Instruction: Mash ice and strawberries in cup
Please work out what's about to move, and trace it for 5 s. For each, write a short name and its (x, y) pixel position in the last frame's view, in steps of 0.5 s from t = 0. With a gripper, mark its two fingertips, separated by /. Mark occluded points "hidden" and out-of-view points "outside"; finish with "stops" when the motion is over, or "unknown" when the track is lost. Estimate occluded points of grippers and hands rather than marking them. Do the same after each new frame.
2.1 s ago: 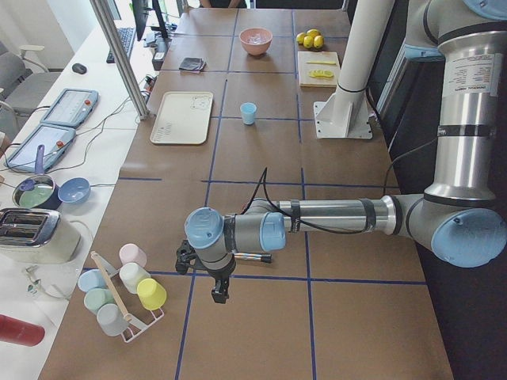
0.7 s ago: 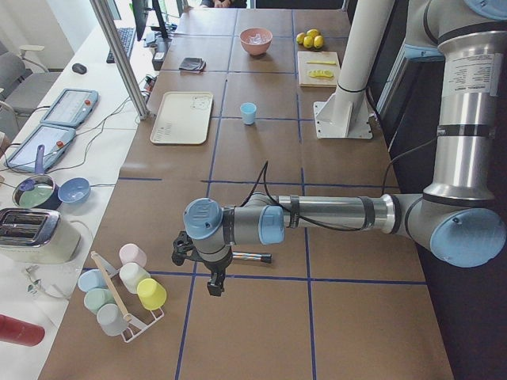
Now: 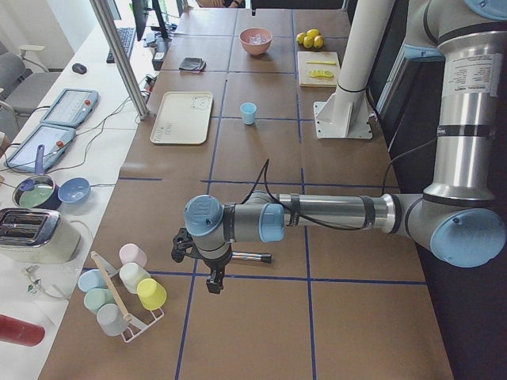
clear ice cube: (260, 39) (260, 39) (260, 39) (260, 39) (260, 39) (260, 39) (260, 39) (260, 39) (259, 38) (252, 36) (245, 34)
robot's right gripper: (254, 17)/(254, 11) (259, 29)/(259, 22) (262, 35)/(261, 29) (263, 38)/(262, 32) (262, 38)/(260, 33) (260, 40)/(259, 34) (261, 40)/(259, 35) (261, 40)/(260, 36) (260, 39)/(260, 37) (260, 25)/(260, 23) (247, 31)/(247, 29)

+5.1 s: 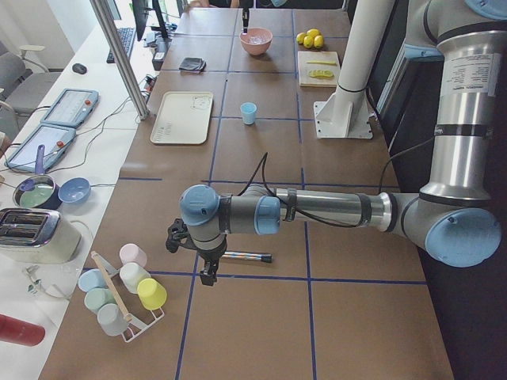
clear ice cube: (245, 33) (246, 67) (247, 91) (248, 97) (248, 102) (248, 106) hidden hidden hidden hidden hidden
robot's right gripper: (246, 34)/(246, 32) (247, 67)/(247, 65) (249, 97)/(249, 95) (251, 106)/(251, 103) (251, 106)/(251, 103) (249, 107)/(250, 99) (248, 106)/(249, 98) (246, 105)/(248, 94) (243, 98)/(245, 87) (244, 62)/(244, 53) (250, 33)/(249, 25)

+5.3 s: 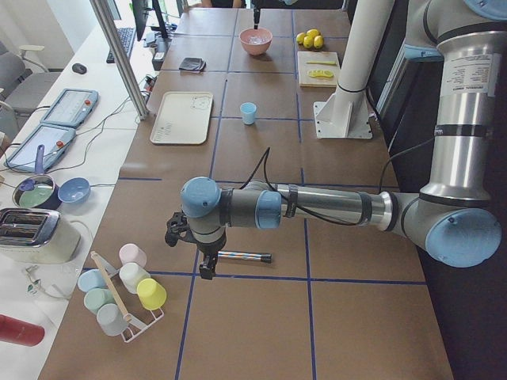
clear ice cube: (257, 43) (257, 43) (257, 43) (257, 43) (257, 43) (257, 43) (257, 43) (257, 37) (258, 30) (255, 45) (253, 63)
robot's left gripper: (212, 274)/(220, 245) (212, 272)/(220, 244) (212, 270)/(219, 242) (211, 270)/(219, 242) (211, 270)/(219, 242) (211, 270)/(219, 241) (211, 267)/(219, 239) (213, 262)/(220, 234) stops
robot's right gripper: (256, 31)/(256, 24) (254, 36)/(257, 29) (256, 43)/(258, 36) (258, 45)/(260, 38) (258, 46)/(260, 39) (258, 46)/(260, 40) (258, 45)/(259, 41) (258, 42)/(258, 40) (259, 30)/(259, 29) (253, 42)/(253, 40) (256, 62)/(256, 59)

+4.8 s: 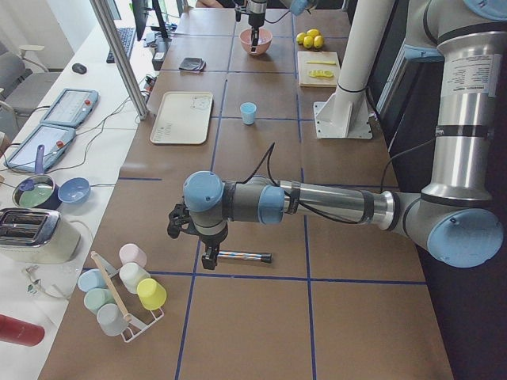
clear ice cube: (253, 52) (252, 76) (250, 95) (249, 102) hidden hidden hidden hidden hidden hidden hidden
robot's right gripper: (253, 52)/(253, 50) (257, 77)/(257, 74) (250, 96)/(250, 93) (249, 103)/(248, 100) (248, 104)/(248, 101) (248, 105)/(247, 101) (247, 106)/(246, 98) (246, 105)/(245, 94) (236, 82)/(237, 71) (241, 41)/(241, 32) (251, 27)/(248, 18)

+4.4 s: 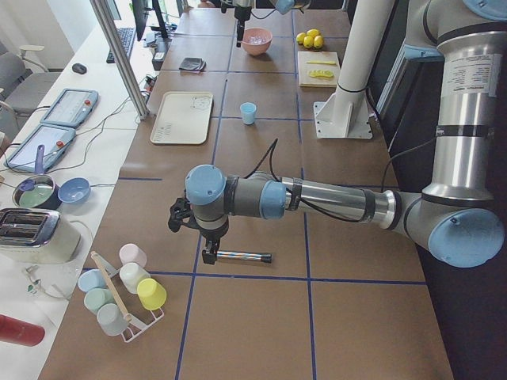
robot's right gripper: (238, 51)/(238, 42) (249, 27)/(246, 19) (253, 31)/(250, 24) (255, 37)/(251, 29) (256, 42)/(253, 35) (255, 45)/(252, 39) stops

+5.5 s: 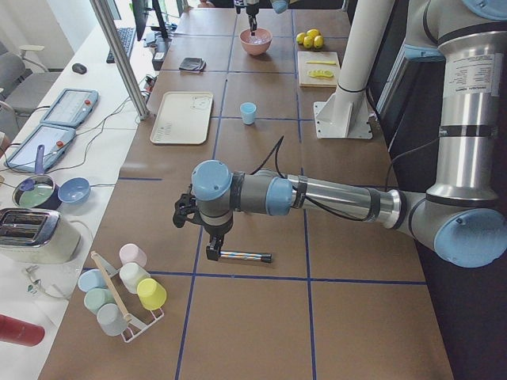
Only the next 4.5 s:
clear ice cube: (253, 36) (248, 27) (247, 48) (247, 73) (247, 96) (248, 99) (248, 102) hidden hidden hidden
robot's right gripper: (254, 38)/(253, 36) (250, 28)/(249, 26) (247, 50)/(246, 48) (246, 81)/(246, 79) (248, 96)/(247, 93) (250, 100)/(250, 97) (249, 103)/(249, 100) stops

